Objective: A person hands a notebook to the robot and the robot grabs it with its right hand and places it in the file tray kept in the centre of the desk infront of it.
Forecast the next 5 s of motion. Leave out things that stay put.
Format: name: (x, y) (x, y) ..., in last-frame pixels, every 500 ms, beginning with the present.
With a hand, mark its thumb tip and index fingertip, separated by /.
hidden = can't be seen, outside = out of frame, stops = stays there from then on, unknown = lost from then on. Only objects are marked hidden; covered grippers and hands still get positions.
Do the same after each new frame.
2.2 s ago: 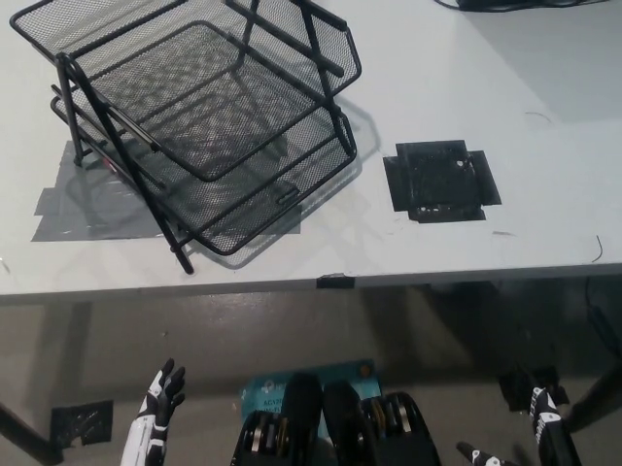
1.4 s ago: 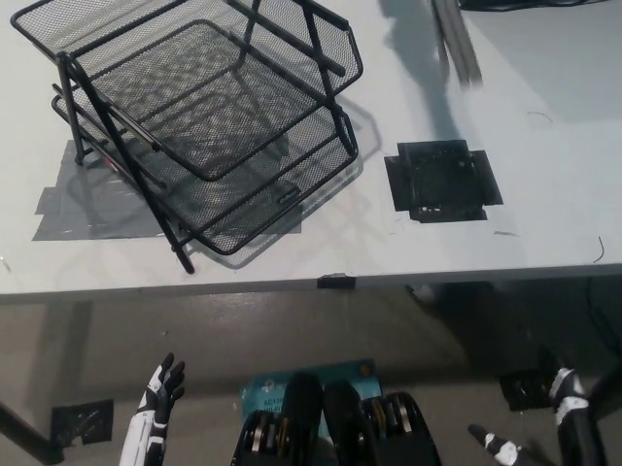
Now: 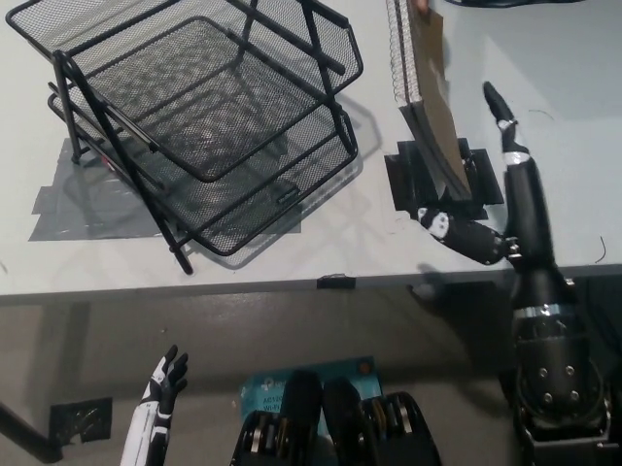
spiral notebook with brown back cover: (428, 93) (427, 93) (426, 97) (408, 97) (411, 99) (471, 80) (536, 60) (577, 37) (551, 14) (505, 5) hidden
left robot hand: (186, 382)/(176, 345) (188, 378)/(177, 341) (188, 378)/(178, 341) (187, 367)/(177, 330) (187, 367)/(178, 330) (187, 362)/(179, 325) (187, 358)/(178, 322) (187, 358)/(178, 322) (187, 361)/(178, 324) stops
right robot hand: (410, 212)/(486, 84) (402, 176)/(461, 43) (367, 158)/(433, 41) (347, 170)/(404, 52) (382, 167)/(412, 94) (446, 104)/(504, 70) (532, 55)/(580, 37) (596, 18)/(620, 12) (563, 1)/(590, 0) (446, 0)/(493, 0) (335, 0)/(364, 0)
human hand: (425, 13)/(398, 19) (426, 16)/(398, 21) (427, 24)/(397, 21) (421, 29)/(389, 24) (416, 38)/(387, 28) (441, 16)/(423, 51) outside outside outside outside outside

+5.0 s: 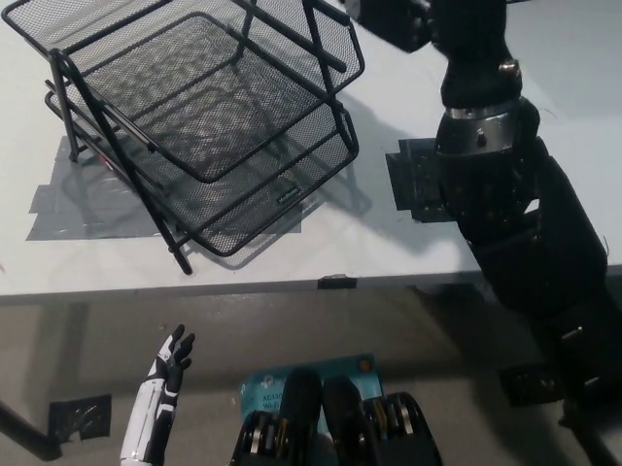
spiral notebook with brown back cover: hidden (255, 15) (258, 63) (270, 86) (279, 46) (273, 13) (256, 58) (239, 85) (230, 79) (223, 63) (221, 39)
left robot hand: (191, 361)/(183, 325) (192, 361)/(186, 324) (194, 359)/(187, 323) (202, 347)/(190, 322) (211, 339)/(193, 321) (216, 341)/(194, 321) (222, 343)/(196, 319) (227, 341)/(199, 313) (231, 341)/(202, 311) (236, 344)/(207, 311) (243, 348)/(213, 311)
right robot hand: (335, 0)/(364, 0) (326, 44)/(328, 10) (304, 84)/(307, 72) (304, 103)/(305, 101) (318, 67)/(317, 39) (316, 39)/(314, 0) (280, 81)/(278, 68) (260, 116)/(259, 110) (247, 111)/(246, 106) (236, 94)/(234, 88) (233, 69)/(227, 61)

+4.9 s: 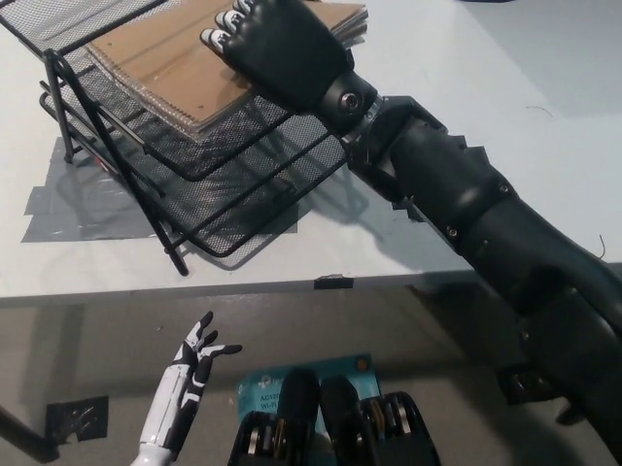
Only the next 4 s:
spiral notebook with brown back cover: (222, 41) (218, 33) (219, 48) (229, 47) (236, 57) (235, 65) (232, 67) (228, 68) (224, 70)
left robot hand: (241, 348)/(212, 312) (250, 350)/(219, 309) (253, 362)/(228, 317) (254, 369)/(239, 330) (255, 368)/(238, 325) (256, 362)/(237, 316) (251, 356)/(233, 308) (237, 346)/(227, 303) (226, 361)/(217, 318)
right robot hand: (231, 70)/(225, 62) (238, 66)/(231, 55) (242, 84)/(191, 11) (272, 98)/(234, 1) (311, 101)/(288, 4) (357, 101)/(341, 19) (411, 150)/(400, 67) (465, 263)/(468, 154) (430, 427)/(467, 302)

